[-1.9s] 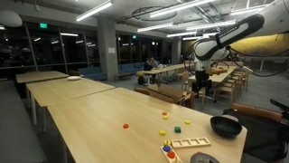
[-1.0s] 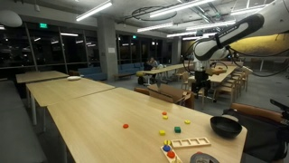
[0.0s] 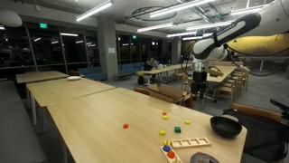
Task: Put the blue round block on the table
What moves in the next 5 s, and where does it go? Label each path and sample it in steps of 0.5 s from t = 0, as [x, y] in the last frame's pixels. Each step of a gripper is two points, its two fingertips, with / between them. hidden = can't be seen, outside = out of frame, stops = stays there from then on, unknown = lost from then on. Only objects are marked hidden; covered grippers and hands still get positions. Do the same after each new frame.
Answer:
gripper: [202, 100]/[195, 101] [195, 104]/[191, 106] [181, 115]/[177, 120] [179, 119]/[173, 125] [174, 125]/[166, 132] [173, 132]/[164, 139] [172, 135]/[163, 142] [175, 139]/[167, 147] [176, 141]/[167, 149] [175, 143]/[166, 152] [174, 145]/[165, 153]

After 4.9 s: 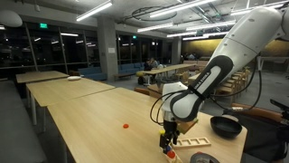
blue round block: [167, 148] [167, 148] [167, 148] [167, 148] [168, 148] [167, 146] [163, 142] [160, 138] [156, 144] [151, 153] [147, 154]
gripper: [174, 145]/[166, 153] [173, 144]/[164, 152] [172, 142]/[163, 150] [172, 143]/[163, 151] [170, 146]/[165, 150] [169, 144]/[165, 148] [168, 138]/[164, 142] [165, 132]/[161, 136] [157, 142]/[154, 147] [153, 151]/[149, 156] [149, 153]/[145, 157]

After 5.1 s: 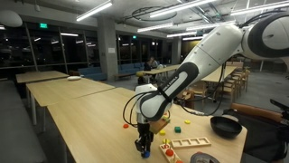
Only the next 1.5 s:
gripper: [148, 152]/[144, 157] [149, 143]/[140, 152] [152, 119]/[145, 127] [162, 101]/[158, 106]

